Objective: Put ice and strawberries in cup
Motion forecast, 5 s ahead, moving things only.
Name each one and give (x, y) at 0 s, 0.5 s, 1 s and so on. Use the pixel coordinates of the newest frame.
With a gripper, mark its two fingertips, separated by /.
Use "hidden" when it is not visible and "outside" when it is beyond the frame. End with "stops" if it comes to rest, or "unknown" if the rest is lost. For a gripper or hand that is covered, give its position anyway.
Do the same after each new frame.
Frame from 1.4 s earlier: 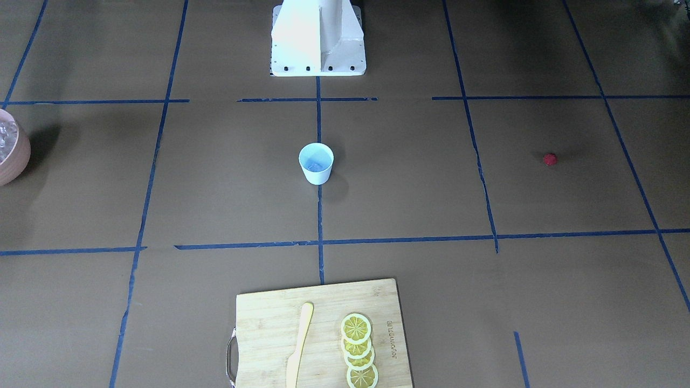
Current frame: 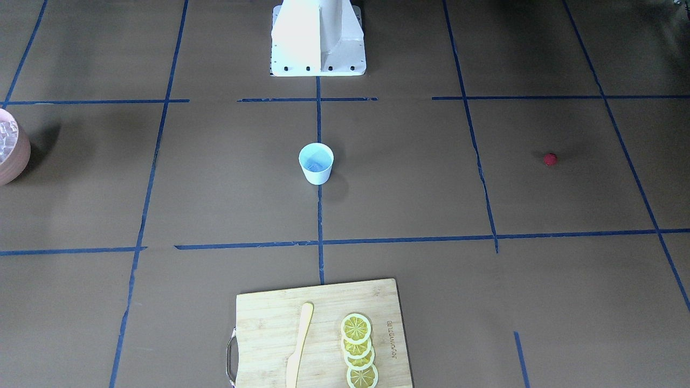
clear ice cube: hidden hidden hidden (286, 146) (306, 151) (317, 156) (316, 164) stops
robot's left gripper: outside outside outside outside outside outside outside outside/(685, 95) (663, 112)/(627, 113) (608, 127)/(573, 132) (575, 147)/(544, 152)
robot's right gripper: outside (37, 141)/(25, 145) (212, 142)/(201, 144) (313, 141)/(303, 142) (327, 149)/(317, 150) (325, 149)/(314, 150) (332, 145)/(302, 148) (314, 132)/(271, 138) (239, 137)/(191, 146) (144, 144)/(91, 156) (91, 144)/(36, 156)

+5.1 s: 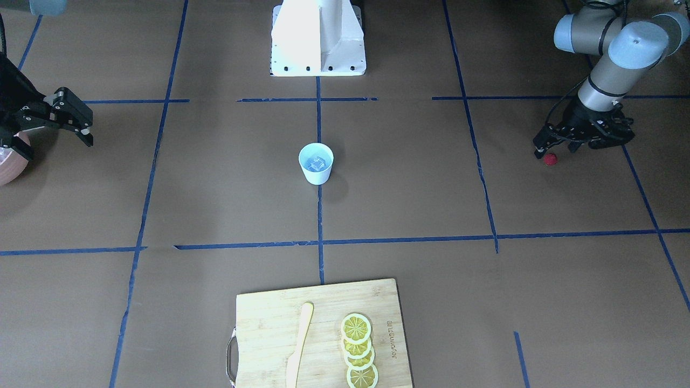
red strawberry: (550, 158) (550, 158) (550, 158) (550, 158) (550, 158) (549, 158) (546, 156) (544, 154) (511, 148) (456, 138) (383, 147)
robot's left gripper: (570, 151)/(538, 156) (568, 156)/(537, 162) (567, 158)/(536, 165) (566, 158)/(536, 164) (564, 159)/(537, 165) (561, 160)/(538, 165) (559, 161)/(540, 165) (553, 161)/(542, 164) (532, 146)/(521, 148) (466, 141)/(454, 143) (376, 147)/(363, 150)
robot's right gripper: (89, 144)/(34, 156) (88, 144)/(33, 156) (88, 144)/(33, 156) (88, 144)/(33, 156) (88, 144)/(33, 156) (88, 145)/(33, 157) (89, 146)/(33, 158) (89, 146)/(34, 157) (79, 144)/(23, 154) (17, 140)/outside outside

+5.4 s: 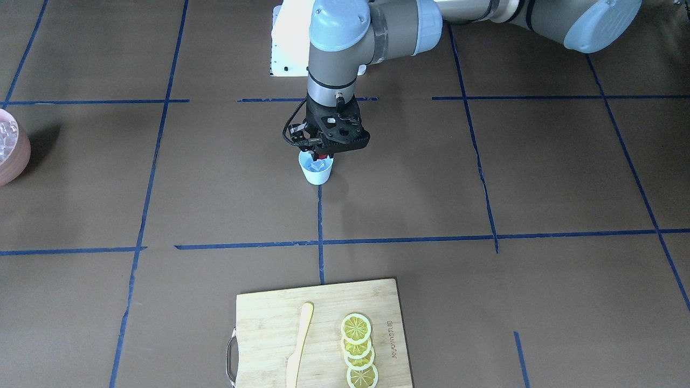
robot's left gripper: (330, 156)/(316, 158) (325, 157)/(312, 159) (326, 155)/(313, 157) (338, 151)/(301, 156) (371, 159)/(330, 164) (483, 162)/(440, 162) (617, 164)/(570, 159) outside/(689, 136) outside outside outside

